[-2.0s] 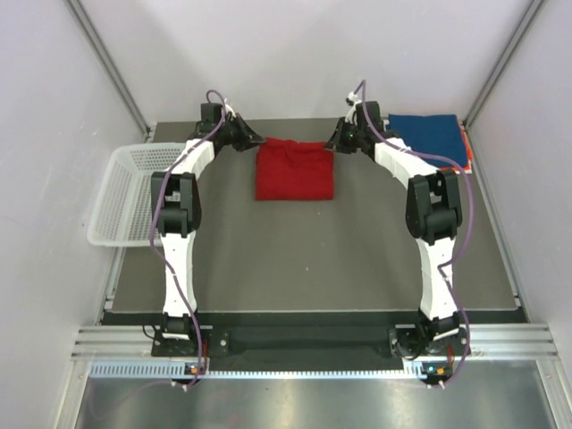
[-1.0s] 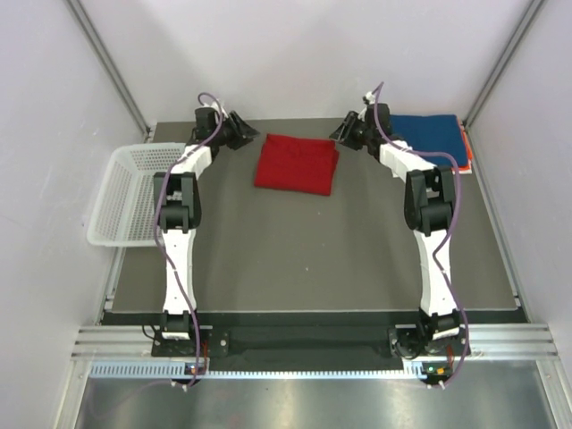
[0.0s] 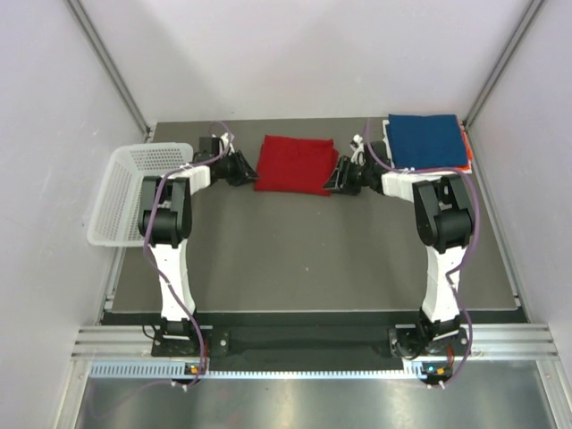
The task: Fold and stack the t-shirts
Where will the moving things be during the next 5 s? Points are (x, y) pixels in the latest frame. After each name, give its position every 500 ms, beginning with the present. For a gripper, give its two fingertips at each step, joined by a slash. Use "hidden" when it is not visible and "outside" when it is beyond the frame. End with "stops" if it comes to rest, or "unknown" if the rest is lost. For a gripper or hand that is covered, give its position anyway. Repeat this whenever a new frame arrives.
red t-shirt: (296, 165) (302, 183) (303, 190) stops
robot's left gripper: (256, 179)/(259, 177) (264, 195)/(264, 195) (259, 170)/(267, 166) (264, 169)/(273, 167) (269, 163)/(275, 161) (278, 152)/(278, 152) (270, 156)/(277, 151) (250, 169)/(260, 164) (256, 200)/(264, 194) (257, 189)/(268, 184) (272, 203)/(281, 199)
robot's right gripper: (323, 188)/(331, 191) (334, 209)/(334, 209) (340, 205)/(352, 207) (328, 165)/(343, 164) (327, 164)/(340, 165) (333, 164)/(333, 164) (341, 166)/(347, 169) (345, 164)/(361, 171) (335, 184)/(345, 188) (335, 182)/(350, 186) (334, 174)/(353, 182)

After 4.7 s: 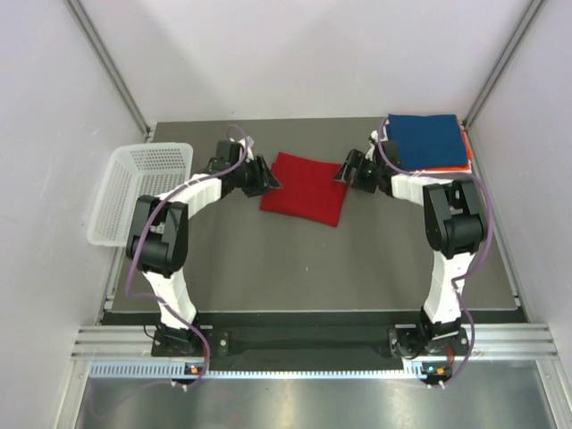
red t-shirt: (306, 189) (306, 189) (306, 189) (306, 189) (337, 179) (378, 162) (412, 141) (416, 138) (421, 136) stops
robot's left gripper: (270, 191)/(280, 186) (272, 203)/(282, 198) (272, 203)/(282, 198) (270, 205)/(280, 200) (256, 191)/(267, 187) (253, 199)/(265, 195) (254, 200)/(266, 197) (254, 201)/(266, 197) (254, 201)/(266, 198) (254, 201)/(266, 198) (257, 196)/(268, 193)
robot's right gripper: (335, 178)/(353, 185) (334, 173)/(351, 181) (331, 173)/(347, 180) (339, 181)/(340, 181) (367, 158)/(368, 158) (403, 136)/(403, 136) (433, 110)/(433, 110) (444, 115)/(445, 115) (452, 101)/(453, 101) (455, 112)/(460, 112) (455, 109)/(476, 112)

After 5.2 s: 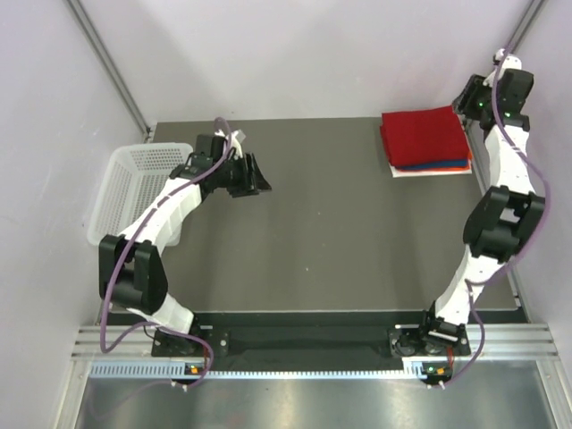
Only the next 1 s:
robot's left gripper: (260, 192)/(271, 188) (248, 169)/(268, 171) (237, 199)/(258, 206)
robot's right gripper: (452, 103)/(466, 106) (380, 163)/(409, 165) (388, 200)/(415, 201)

